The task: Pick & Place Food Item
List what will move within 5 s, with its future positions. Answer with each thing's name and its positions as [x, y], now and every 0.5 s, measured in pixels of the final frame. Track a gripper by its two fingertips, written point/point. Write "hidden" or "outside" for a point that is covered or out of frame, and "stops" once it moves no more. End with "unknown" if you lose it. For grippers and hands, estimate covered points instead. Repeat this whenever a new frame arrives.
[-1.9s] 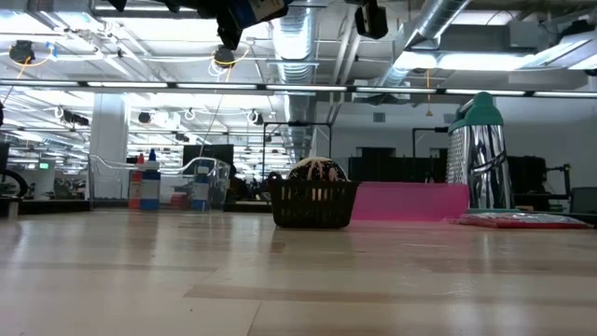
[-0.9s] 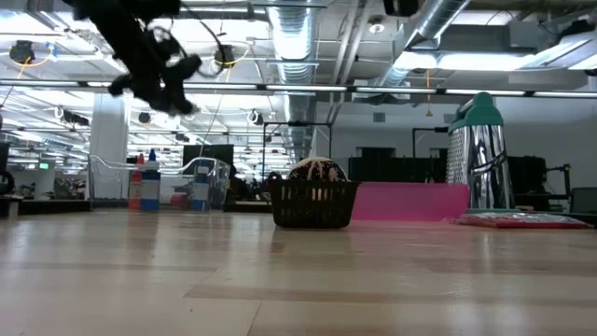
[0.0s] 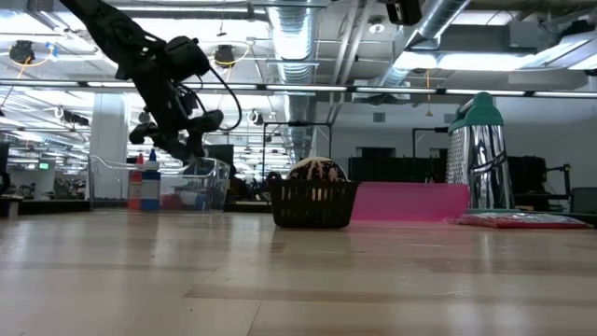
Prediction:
red food packet: [519, 220] [519, 220] [519, 220] [519, 220] [519, 220] [519, 220] [519, 220] [519, 220] [505, 206] [448, 159] [392, 119]
robot's left gripper: [189, 162]/[201, 161] [188, 141]/[204, 139] [211, 110]/[223, 98] [221, 53]/[224, 30] [228, 13]/outside [229, 12]/outside [230, 8]/outside [230, 8]/outside [230, 5]/outside [230, 5]/outside outside
robot's right gripper: outside outside [384, 40]/[404, 64] [455, 133]/[476, 138] [477, 218]/[495, 206] [483, 218]/[497, 205] [496, 229]/[508, 218] [498, 228]/[503, 222] [501, 210]/[501, 210] [452, 102]/[452, 102] [379, 42]/[379, 42]

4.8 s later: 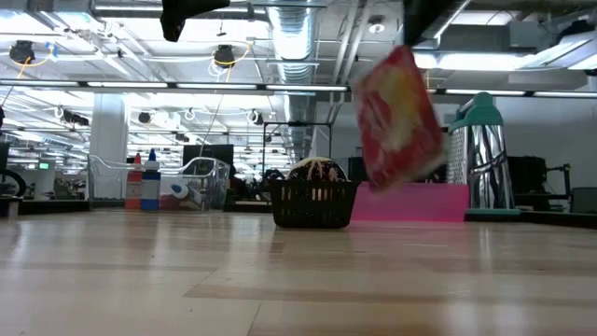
red food packet: [398, 119] [382, 119] [397, 156] [395, 185] [394, 196] [399, 203] stops
robot's left gripper: [230, 1]/outside outside outside outside outside [194, 1]/outside [175, 42]/[169, 22] [151, 69]/[146, 61] [155, 84]/[154, 83] [160, 99]/[159, 99] [161, 109]/[160, 108]
robot's right gripper: [408, 54]/[408, 54] [374, 65]/[374, 65] [399, 120]/[399, 120] [385, 158]/[385, 158] [353, 140]/[360, 140] [365, 53]/[372, 58] [398, 46]/[404, 56] [407, 43]/[414, 54] [411, 48]/[418, 59] [367, 61]/[372, 71] [390, 90]/[386, 99]

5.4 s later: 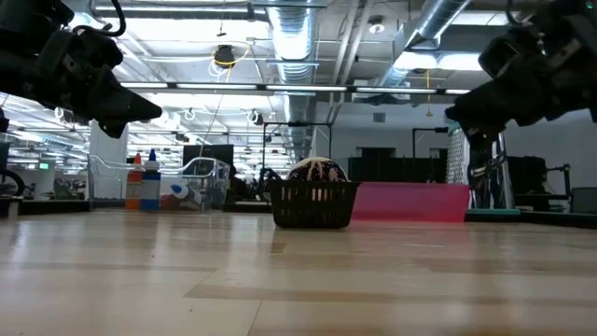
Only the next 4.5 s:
robot's right gripper: [453, 100]/[445, 109] [476, 117]/[468, 122] [485, 77]/[477, 84] [489, 71]/[480, 79] stops

